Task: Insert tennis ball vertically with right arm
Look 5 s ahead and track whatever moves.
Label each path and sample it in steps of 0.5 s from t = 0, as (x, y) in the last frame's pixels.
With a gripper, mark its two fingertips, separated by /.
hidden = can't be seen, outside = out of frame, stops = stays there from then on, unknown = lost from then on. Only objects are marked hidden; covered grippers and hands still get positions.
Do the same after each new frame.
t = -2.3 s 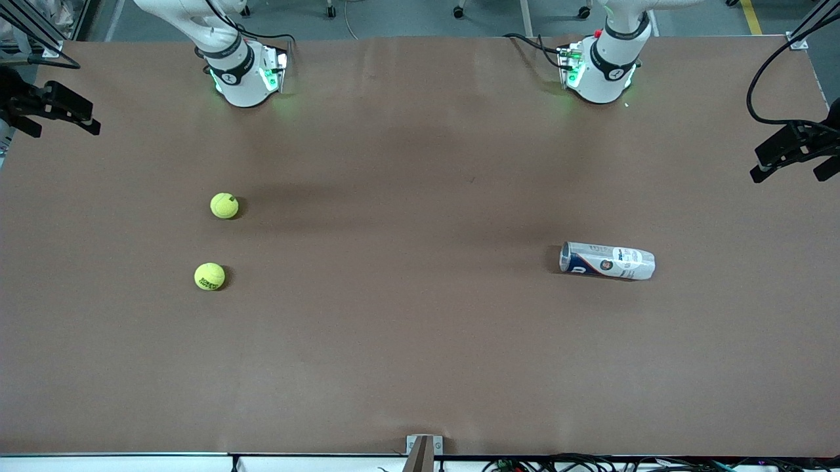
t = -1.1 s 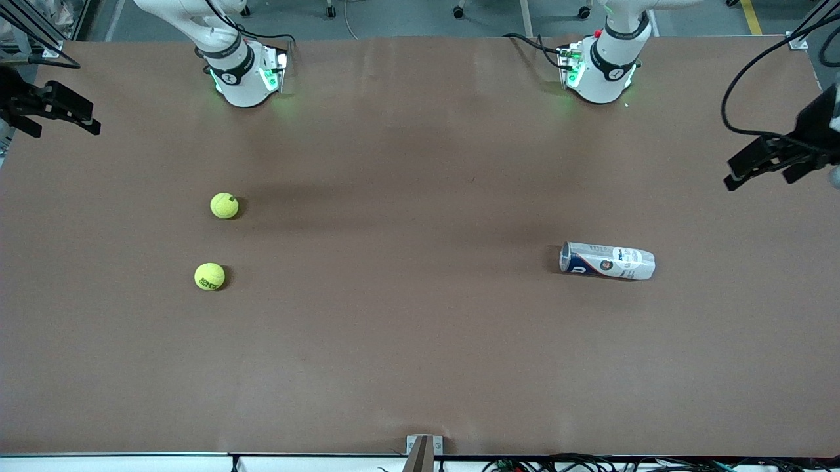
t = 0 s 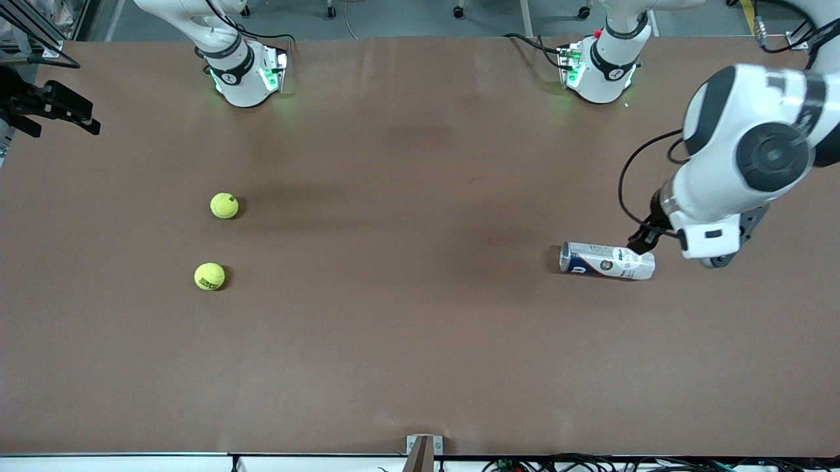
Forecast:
robot's left gripper: (634, 240)/(660, 204) (631, 271)/(639, 229) (634, 272)/(632, 232) (624, 269)/(622, 233) (618, 273)/(619, 239) (621, 278)/(622, 245) (626, 279)/(627, 246) (626, 276)/(628, 243) (622, 276)/(625, 244) (628, 275)/(630, 250) (624, 280)/(626, 256)
robot's right gripper: (43, 133)/(98, 130) (35, 131)/(91, 128) (44, 163)/(95, 164) (85, 199)/(129, 204) (139, 193)/(175, 199) (178, 198)/(211, 204) (200, 208)/(230, 214) (208, 206)/(237, 213) (216, 204)/(236, 209) (205, 204)/(226, 211) (209, 209)/(230, 219)

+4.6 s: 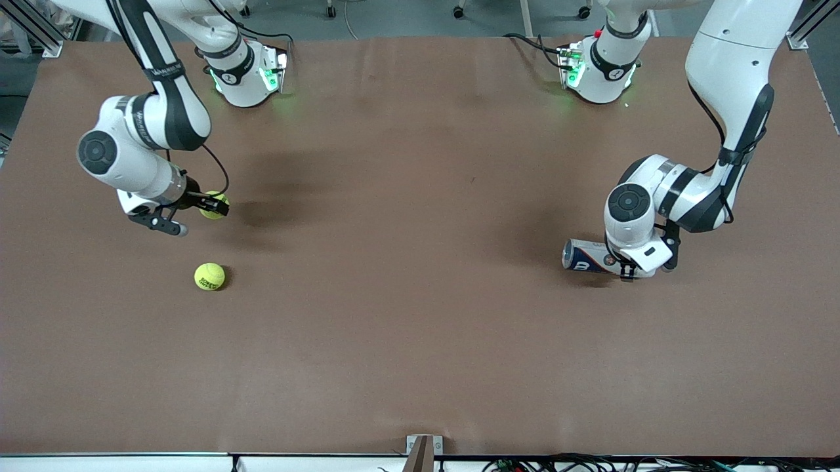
yellow tennis ball: (215, 206) (224, 211) (255, 209) (295, 205) (343, 202) (383, 209) (407, 221) (431, 233) (452, 244) (460, 249) (458, 252)
white and blue tennis ball can: (609, 260) (602, 265) (575, 272) (551, 275) (541, 273) (531, 270) (515, 271) (499, 272) (483, 271) (471, 269) (461, 268)
robot's left gripper: (628, 274)/(630, 251) (621, 281)/(622, 257) (596, 287)/(593, 263) (572, 293)/(570, 269) (563, 290)/(560, 266) (554, 291)/(554, 267) (529, 287)/(526, 262) (508, 293)/(507, 267) (490, 291)/(491, 266) (470, 291)/(470, 266) (459, 290)/(458, 266)
robot's right gripper: (202, 204)/(223, 211) (212, 209)/(233, 220) (239, 209)/(258, 222) (283, 202)/(299, 219) (331, 198)/(345, 218) (375, 203)/(386, 226) (408, 213)/(417, 238) (428, 224)/(434, 250) (449, 240)/(455, 265) stops

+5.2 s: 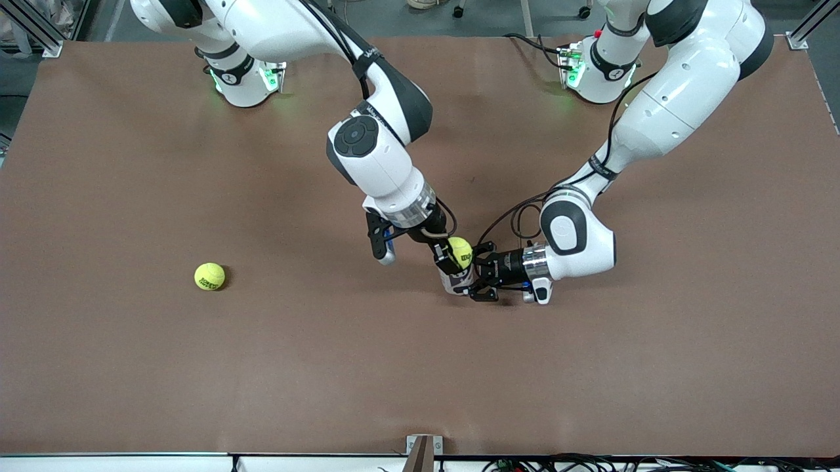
yellow tennis ball: (457, 253) (454, 262) (452, 269) (452, 269) (453, 269) (452, 269) (444, 268) (427, 268) (419, 269) stops
yellow tennis ball: (210, 277) (210, 277) (210, 277) (210, 277) (210, 277) (210, 277) (210, 277) (209, 276) (206, 276) (208, 274) (232, 264)
white and blue tennis ball can: (457, 267) (454, 267) (453, 267) (453, 267) (453, 266) (452, 266) (445, 265) (428, 264) (420, 265) stops
robot's left gripper: (454, 290)/(454, 266) (452, 291)/(452, 267) (450, 291)/(449, 266) (449, 291)/(449, 266) (450, 292)/(449, 265) (449, 291)/(449, 265) (440, 290)/(440, 263) (423, 287)/(423, 261) (416, 287)/(416, 261) stops
robot's right gripper: (449, 246)/(458, 270) (446, 240)/(458, 273) (388, 257)/(407, 290) (298, 271)/(324, 298) (225, 278)/(254, 296) (186, 282)/(217, 292) (187, 276)/(218, 285) (190, 274)/(218, 281) (191, 275)/(211, 280) (190, 273)/(210, 278) (214, 263)/(234, 271)

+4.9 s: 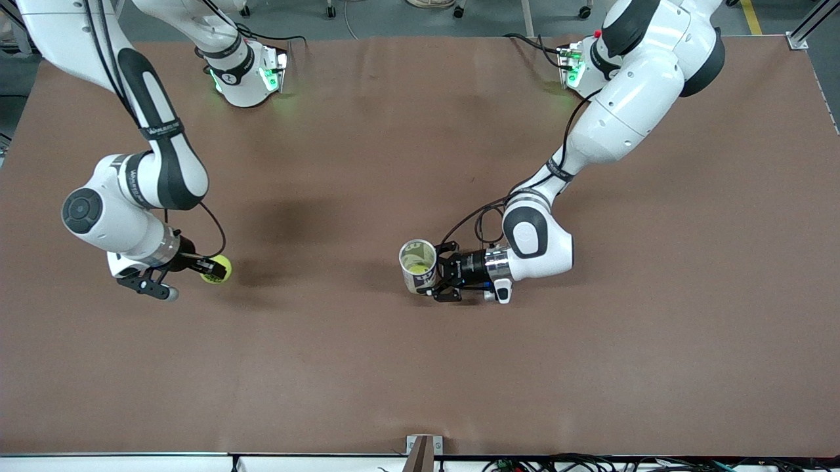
yellow tennis ball: (217, 269) (267, 254) (313, 251) (360, 249) (397, 248) (407, 253) (416, 258) (418, 265) (418, 268) stops
robot's right gripper: (202, 267)/(222, 274) (250, 252)/(270, 264) (301, 243)/(319, 260) (345, 237)/(361, 257) (388, 240)/(401, 262) (403, 244)/(415, 266) (403, 240)/(418, 269) (378, 251)/(396, 285) (274, 248)/(308, 273) (196, 237)/(237, 250) (145, 219)/(188, 224)

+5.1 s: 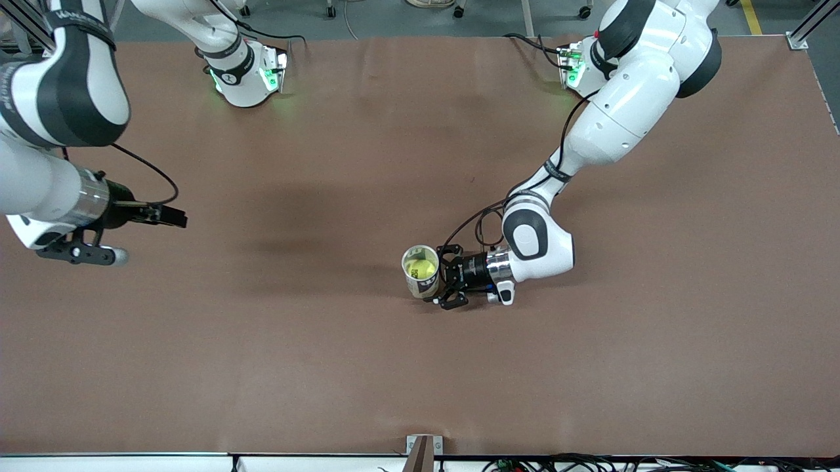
robot's left gripper: (424, 299)/(421, 265) (426, 302)/(423, 267) (431, 297)/(428, 263) (460, 297)/(455, 262) (517, 291)/(515, 256) (579, 277)/(589, 246) (620, 269)/(644, 247) (656, 255)/(695, 249) (694, 220)/(744, 219) (711, 185)/(765, 184) (724, 184)/(780, 184)
robot's right gripper: (139, 217)/(182, 221) (89, 201)/(137, 203) (70, 195)/(119, 198) (47, 180)/(99, 183) (46, 178)/(99, 181) (47, 179)/(99, 181) (47, 179)/(100, 181) (46, 179)/(99, 181) (30, 174)/(85, 178) (39, 165)/(93, 168) (43, 162)/(95, 164)

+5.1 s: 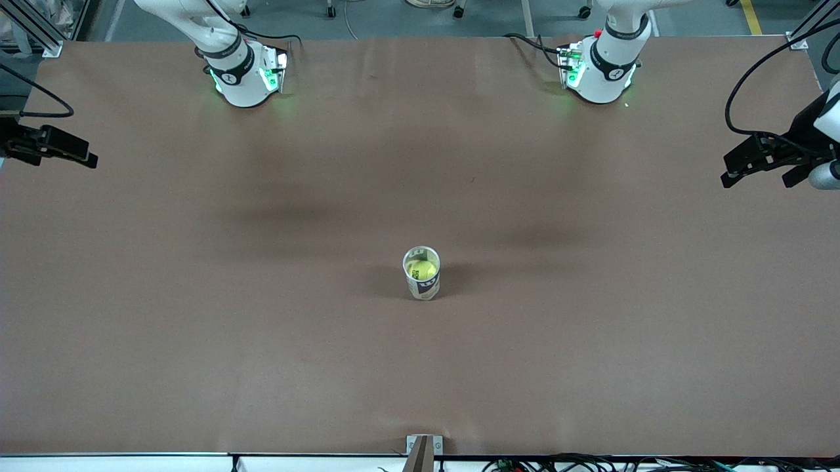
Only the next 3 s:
robot's left gripper: (725, 184)/(781, 183) (731, 183)/(788, 182) (731, 183)/(788, 183) (734, 183)/(790, 183) (741, 186)/(798, 185) stops
robot's right gripper: (43, 161)/(95, 163) (43, 142)/(95, 145) (38, 134)/(91, 136) (30, 123)/(85, 125) stops

